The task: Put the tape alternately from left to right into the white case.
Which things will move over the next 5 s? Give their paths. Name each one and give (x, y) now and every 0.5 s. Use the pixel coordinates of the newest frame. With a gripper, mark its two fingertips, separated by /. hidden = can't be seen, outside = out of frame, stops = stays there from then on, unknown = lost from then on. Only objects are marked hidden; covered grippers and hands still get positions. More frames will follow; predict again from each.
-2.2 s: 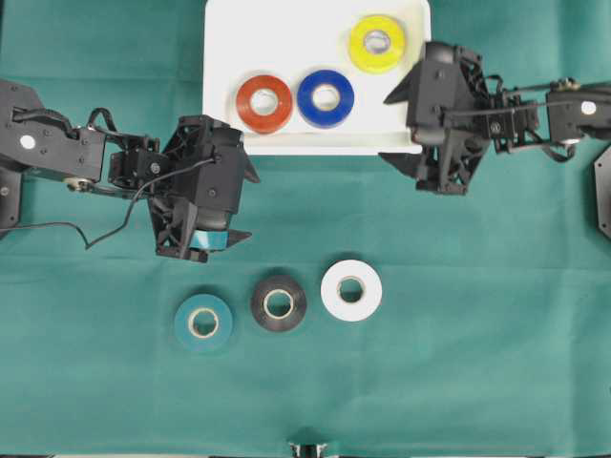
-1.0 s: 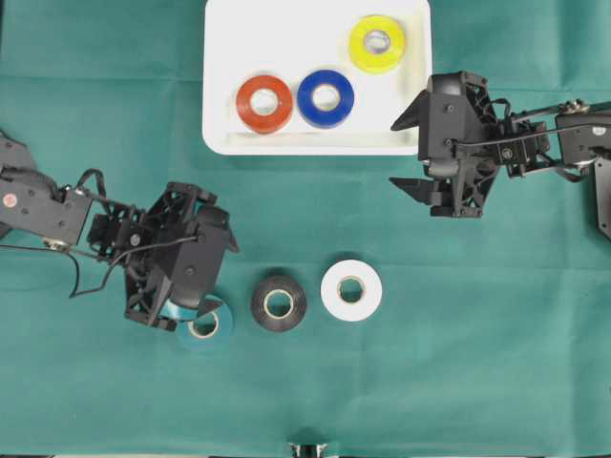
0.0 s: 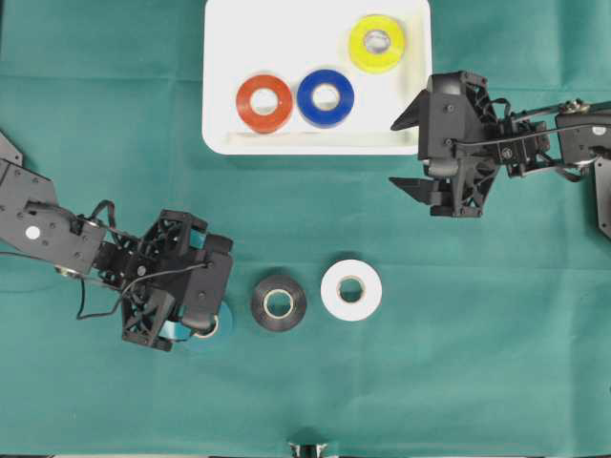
teal tape roll: (203, 323) (203, 323) (203, 323) (207, 313) (223, 268) (240, 223) (271, 151) (303, 84) (318, 43) stops
robot's left gripper: (220, 267)/(203, 325) (222, 272)/(205, 328) (213, 297)/(208, 311) (213, 302)/(209, 316) (223, 289)/(218, 304) (246, 200)/(245, 215) (275, 120)/(276, 135) (310, 55)/(311, 70) (321, 11)/(324, 26) (322, 12)/(325, 27) outside/(329, 44)

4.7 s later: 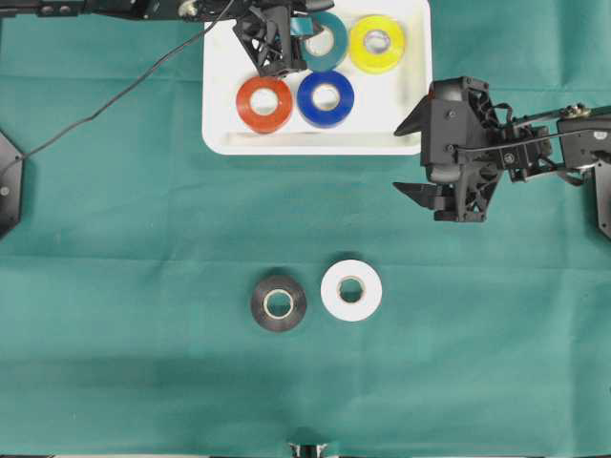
robot's left gripper: (322, 12)/(325, 27) outside/(329, 49) (314, 12)/(322, 74) (300, 78)/(298, 141) (281, 142)/(270, 203) (252, 180)/(244, 241) (246, 186)/(238, 247) stops
robot's right gripper: (396, 191)/(402, 131) (396, 190)/(402, 131) (396, 191)/(402, 131) (395, 191)/(402, 132) (395, 191)/(401, 132) (395, 192)/(401, 132) (395, 192)/(401, 132) (397, 219)/(399, 159) (399, 257)/(395, 196) (381, 270)/(375, 209) (364, 295)/(356, 234)

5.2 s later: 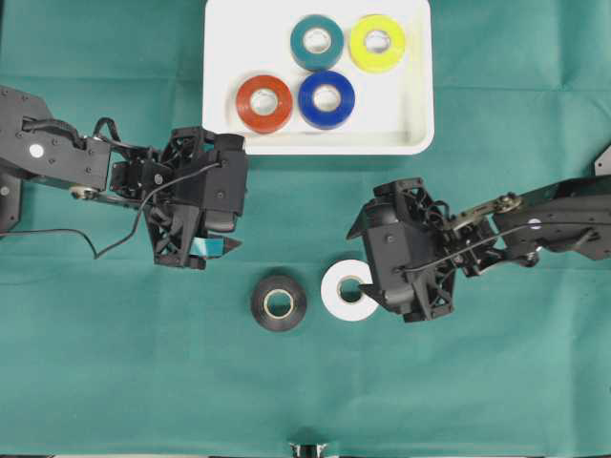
white tape roll: (351, 290) (351, 290) (351, 290) (348, 290) (352, 276) (356, 262) (362, 238) (378, 177) (387, 127) (391, 103) (389, 103)
robot's right gripper: (362, 296)/(353, 236) (354, 298)/(346, 241) (349, 299)/(343, 243) (343, 276)/(342, 269) (343, 271)/(343, 265) (357, 243)/(357, 236) (357, 223)/(358, 216) (380, 156)/(381, 150) (389, 107)/(391, 100) (395, 84)/(398, 78) (395, 85)/(398, 79)

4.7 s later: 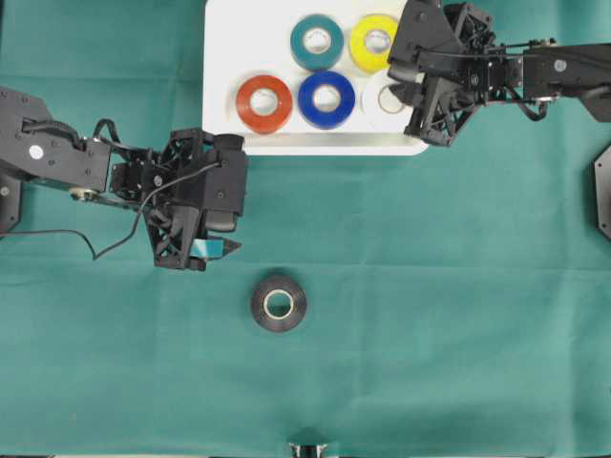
white tape roll: (392, 99) (386, 105) (382, 109) stops
robot's left gripper: (245, 188)/(238, 248) (245, 188)/(238, 248) (245, 189)/(238, 249) (245, 192)/(237, 252) (244, 192)/(237, 253) (244, 193)/(237, 253) (244, 197)/(237, 257) (261, 228)/(257, 289) (264, 245)/(272, 303) (272, 251)/(281, 307) (272, 253)/(280, 308)
robot's right gripper: (396, 82)/(399, 76) (396, 87)/(399, 81) (389, 108)/(408, 61) (388, 113)/(407, 66) (379, 169)/(389, 119) (381, 211)/(384, 159) (382, 224)/(384, 172) stops

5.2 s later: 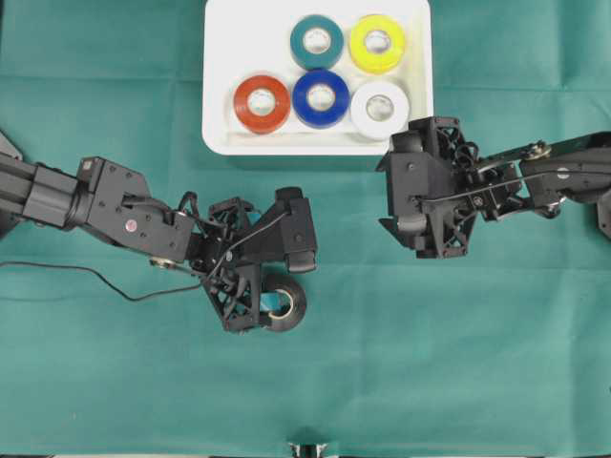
black tape roll: (279, 303) (277, 302) (268, 305) (256, 306) (263, 248) (264, 157) (261, 91) (252, 60) (254, 52) (257, 47) (257, 46)
robot's left gripper: (272, 255)/(280, 306) (274, 273)/(277, 288) (272, 277)/(273, 293) (259, 277)/(261, 293) (264, 218)/(267, 234) (263, 130)/(268, 145) (256, 65)/(263, 79) (244, 36)/(253, 48) (246, 26)/(254, 38) (241, 11)/(266, 47) (245, 14)/(269, 55)

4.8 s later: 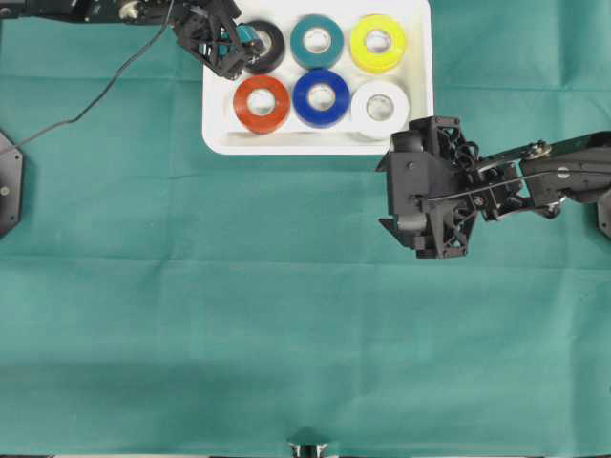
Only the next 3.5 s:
robot's left gripper: (241, 10)/(267, 49) (263, 39)/(283, 84) (270, 109)/(280, 158) (270, 164)/(272, 216) (270, 185)/(268, 237) (269, 184)/(267, 237) (256, 180)/(254, 234) (237, 175)/(233, 230)
robot's right gripper: (382, 224)/(384, 172) (382, 224)/(384, 172) (382, 225)/(384, 172) (382, 224)/(384, 172) (382, 225)/(383, 173) (382, 225)/(383, 173) (396, 220)/(398, 166) (421, 221)/(421, 166)

